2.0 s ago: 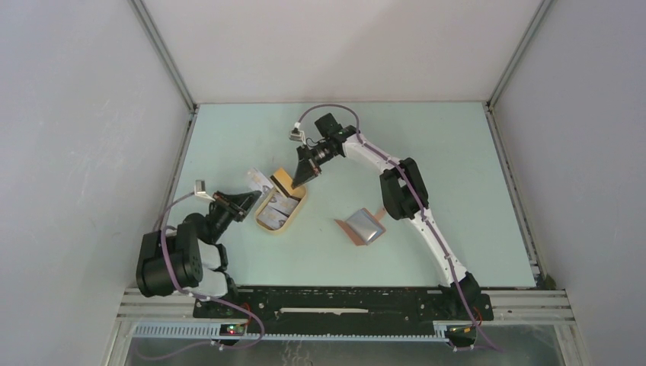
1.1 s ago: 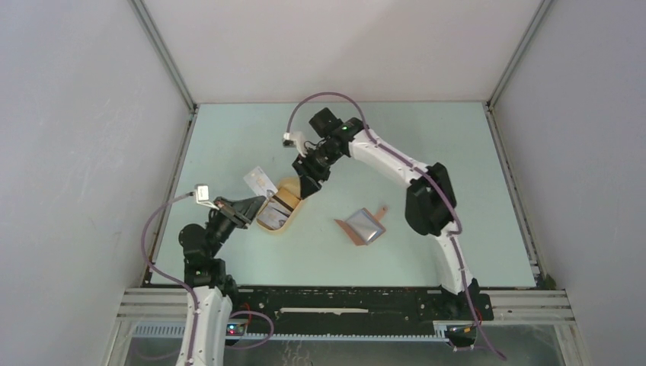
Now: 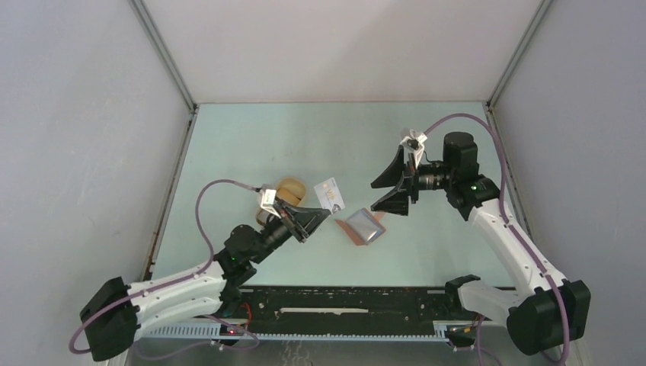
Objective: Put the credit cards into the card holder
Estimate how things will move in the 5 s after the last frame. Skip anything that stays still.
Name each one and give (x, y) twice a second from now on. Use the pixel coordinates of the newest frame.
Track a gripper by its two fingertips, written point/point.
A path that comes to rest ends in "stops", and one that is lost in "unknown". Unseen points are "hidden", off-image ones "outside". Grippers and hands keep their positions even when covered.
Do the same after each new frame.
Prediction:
white credit card: (329, 195) (345, 196) (351, 197) (362, 197) (388, 182) (402, 172) (408, 168) (404, 170) (395, 177) (386, 184) (372, 193)
robot's left gripper: (329, 210)/(329, 210) (344, 210)/(344, 210) (354, 212)/(354, 212) (351, 209)/(355, 212) (326, 208)/(345, 216) (365, 205)/(386, 208) (372, 215)/(392, 220) (369, 221)/(385, 226) (363, 224)/(372, 226) (345, 225)/(350, 226) (328, 231)/(331, 231)
robot's right gripper: (372, 205)/(371, 185) (363, 202)/(364, 188) (358, 201)/(358, 192) (362, 200)/(362, 200) (389, 180)/(389, 180) (407, 169)/(407, 169) (411, 167)/(411, 167) (411, 166)/(411, 166) (410, 167)/(410, 167) (397, 175)/(397, 175) (373, 193)/(373, 193)

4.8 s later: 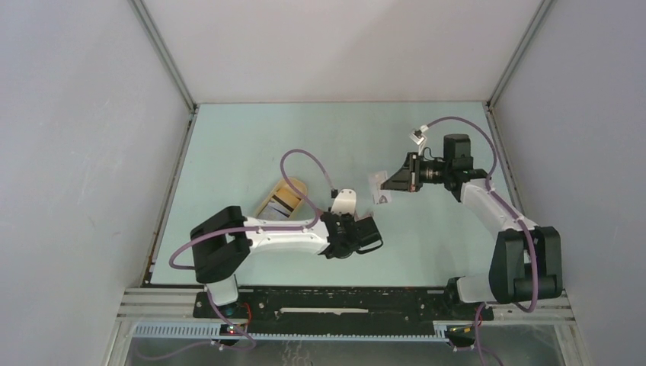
white credit card: (380, 188) (358, 204) (336, 219) (331, 225) (331, 226) (332, 226) (332, 224) (330, 226) stops
brown card holder with clear sleeves: (355, 228) (349, 230) (343, 231) (340, 232) (339, 232) stops
robot's left gripper: (335, 228)/(337, 229) (318, 235)/(321, 235) (317, 240)/(319, 240) (315, 243)/(319, 242) (311, 232)/(328, 228) (324, 229)/(334, 224) (323, 232)/(332, 226) (325, 230)/(329, 225) (328, 223)/(328, 223) stops
robot's right gripper: (382, 186)/(382, 186) (359, 210)/(359, 210) (339, 222)/(339, 222) (334, 229)/(334, 229) (332, 227)/(332, 227) (333, 226)/(333, 226) (335, 222)/(335, 222) (332, 225)/(332, 225) (333, 224)/(333, 224) (336, 219)/(339, 218) (343, 220)/(343, 220)

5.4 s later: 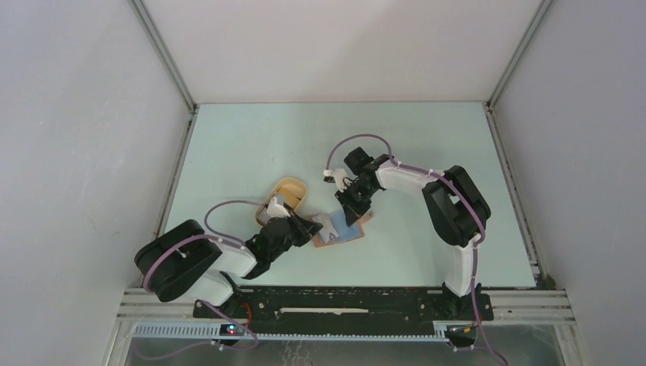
white credit card: (326, 227) (329, 228) (332, 228) (333, 228) (333, 228) (334, 228) (337, 228) stops
robot's left gripper: (321, 224)/(321, 224) (325, 223)/(325, 223) (328, 225)/(328, 225) (329, 226)/(329, 226) (330, 226)/(330, 226) (330, 228)/(330, 228) (331, 227)/(331, 227) (334, 227)/(334, 227) (334, 229)/(337, 227) stops
robot's right gripper: (348, 225)/(348, 225) (348, 224)/(348, 224) (349, 225)/(349, 225) (349, 225)/(349, 225) (349, 225)/(349, 225) (348, 225)/(348, 225) (348, 226)/(348, 226) (347, 225)/(347, 225) (347, 216)/(347, 216) (344, 217)/(344, 217) (353, 211)/(353, 211)

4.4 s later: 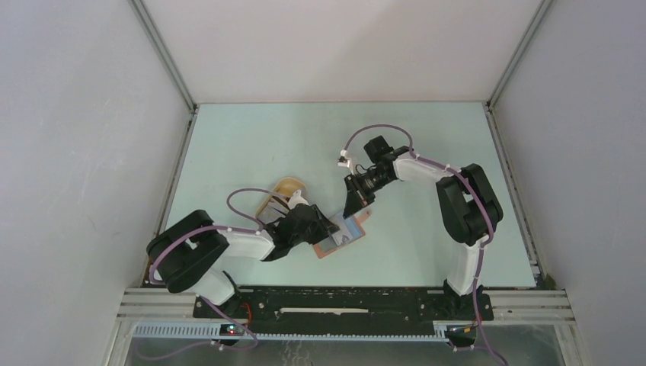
robot's right gripper: (344, 216)/(344, 216) (351, 214)/(351, 214) (356, 249)/(355, 247) (332, 254)/(332, 254) (328, 245)/(328, 245) (331, 243)/(331, 243) (337, 236)/(337, 236) (342, 234)/(342, 234) (346, 213)/(347, 207) (352, 221)/(354, 218) (353, 222)/(356, 220)

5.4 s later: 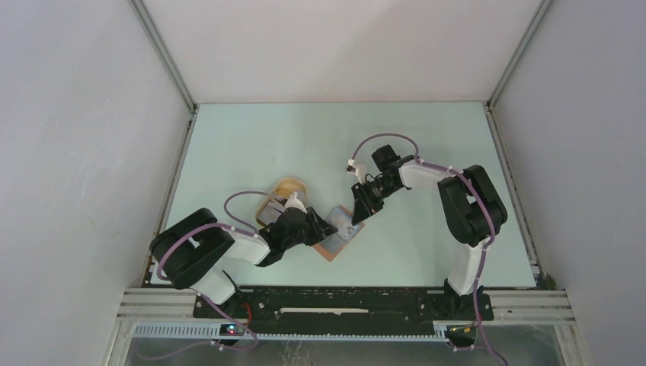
white credit card: (343, 225) (343, 226) (345, 222) (348, 212) (345, 220) (343, 223) (342, 225) stops
brown card holder with clear sleeves: (337, 234) (337, 234) (340, 229) (347, 218) (344, 224) stops
robot's left gripper: (332, 231)/(336, 229) (331, 232)/(336, 230) (335, 230)/(339, 228) (334, 221)/(339, 217) (333, 220)/(339, 215) (334, 217)/(341, 212) (333, 216)/(341, 210) (333, 217)/(340, 212) (333, 217)/(339, 213) (335, 216)/(338, 214) (328, 221)/(332, 218)
robot's right gripper: (353, 223)/(355, 221) (352, 223)/(352, 223) (356, 219)/(356, 219) (359, 212)/(359, 212) (353, 220)/(354, 219) (353, 219)/(354, 219) (352, 221)/(353, 221) (352, 222)/(353, 222) (351, 223)/(352, 223) (353, 222)/(355, 221) (358, 211)/(362, 208)

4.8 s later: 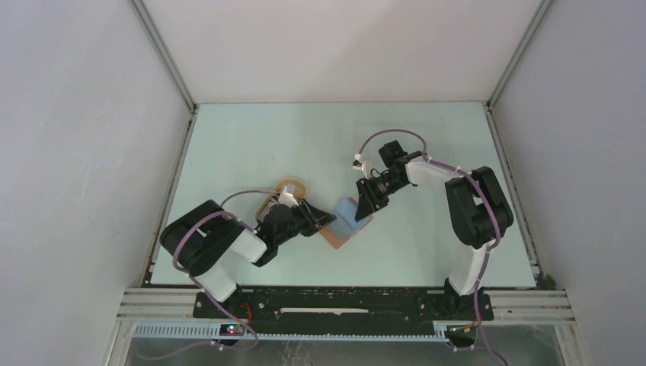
robot's left gripper: (332, 218)/(335, 216) (321, 228)/(326, 225) (318, 216)/(323, 215) (328, 224)/(329, 224) (310, 201)/(321, 204) (280, 198)/(304, 197) (263, 205)/(286, 197) (256, 210)/(279, 202) (253, 209)/(276, 199) (248, 214)/(268, 201) (248, 217)/(267, 203)
robot's right gripper: (356, 219)/(360, 217) (348, 212)/(349, 209) (343, 229)/(343, 229) (346, 227)/(346, 227) (364, 198)/(371, 174) (361, 222)/(363, 197) (353, 209)/(355, 187) (312, 178)/(315, 160) (291, 175)/(297, 163) (281, 190)/(287, 184) (281, 196)/(289, 189)

